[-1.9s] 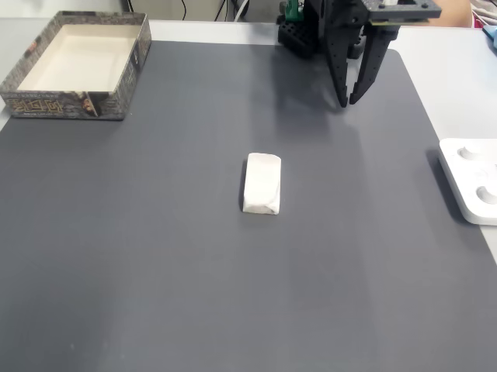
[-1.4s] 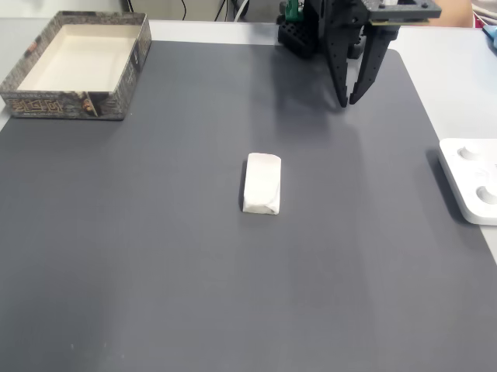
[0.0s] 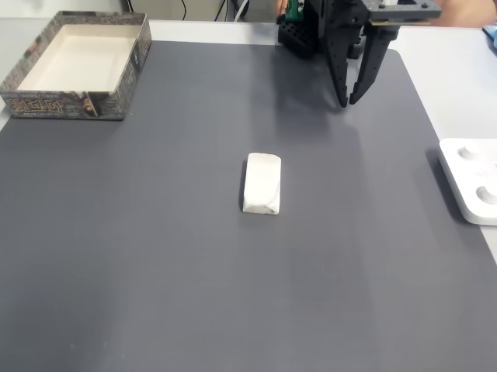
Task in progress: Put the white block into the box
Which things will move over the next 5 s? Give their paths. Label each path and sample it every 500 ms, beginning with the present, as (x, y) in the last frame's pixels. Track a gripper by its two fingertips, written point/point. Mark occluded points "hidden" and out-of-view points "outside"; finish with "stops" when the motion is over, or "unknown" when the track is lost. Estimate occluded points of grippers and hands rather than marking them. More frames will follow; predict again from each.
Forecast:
black robot gripper: (343, 106)/(352, 103) (339, 97)/(347, 94) (334, 88)/(343, 84) (329, 78)/(339, 75) (311, 88)/(322, 86) (293, 98)/(304, 97) (275, 108)/(287, 109) (257, 132)/(277, 133) (247, 138)/(284, 138) (244, 149)/(291, 150) (240, 157)/(291, 158)

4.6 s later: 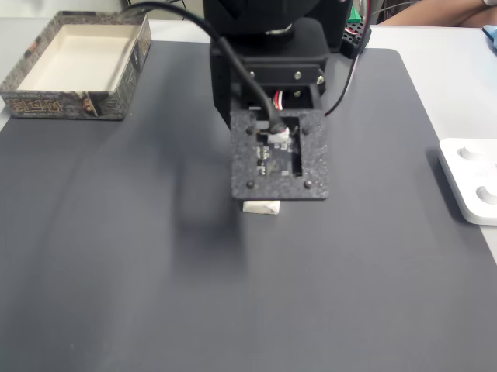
black robot gripper: (244, 152)/(292, 153) (239, 158)/(290, 159) (234, 157)/(288, 157) (231, 160)/(289, 157) (231, 162)/(288, 163) (230, 165)/(287, 169) (231, 171)/(289, 175) (232, 179)/(290, 182) (233, 184)/(290, 186) (234, 187)/(292, 187) (236, 188)/(292, 188)

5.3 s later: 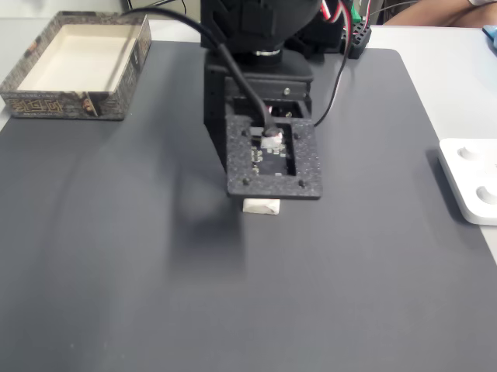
white block: (262, 183) (262, 183) (259, 179) (255, 165) (227, 130) (192, 90) (132, 42) (87, 25) (80, 33) (77, 45) (76, 60)
black robot gripper: (237, 188)/(291, 188) (241, 187)/(283, 187) (240, 182)/(280, 183) (235, 168)/(276, 169) (207, 128)/(249, 135) (173, 82)/(216, 97) (115, 32)/(157, 52) (72, 17)/(108, 35) (64, 27)/(99, 42) (62, 40)/(96, 52) (61, 56)/(94, 65)

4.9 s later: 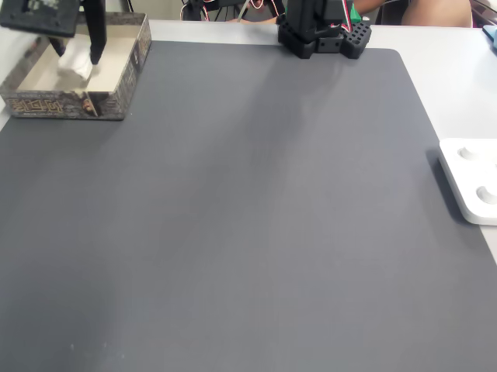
white block: (76, 59) (74, 65) (77, 68) (81, 72) stops
black robot gripper: (61, 55)/(95, 64) (59, 60)/(93, 69) (62, 67)/(97, 75) (62, 69)/(107, 77) (39, 35)/(96, 51) (49, 11)/(111, 34) (85, 12)/(139, 34) (184, 53)/(201, 56) (301, 82)/(312, 80) (325, 91)/(336, 89) (335, 98)/(345, 95)

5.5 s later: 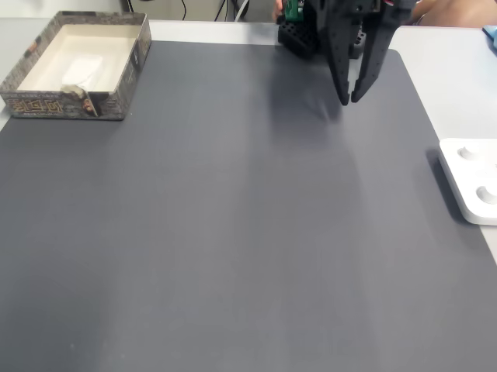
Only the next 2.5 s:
black robot gripper: (345, 105)/(354, 102) (356, 105)/(364, 102) (349, 107)/(357, 104) stops

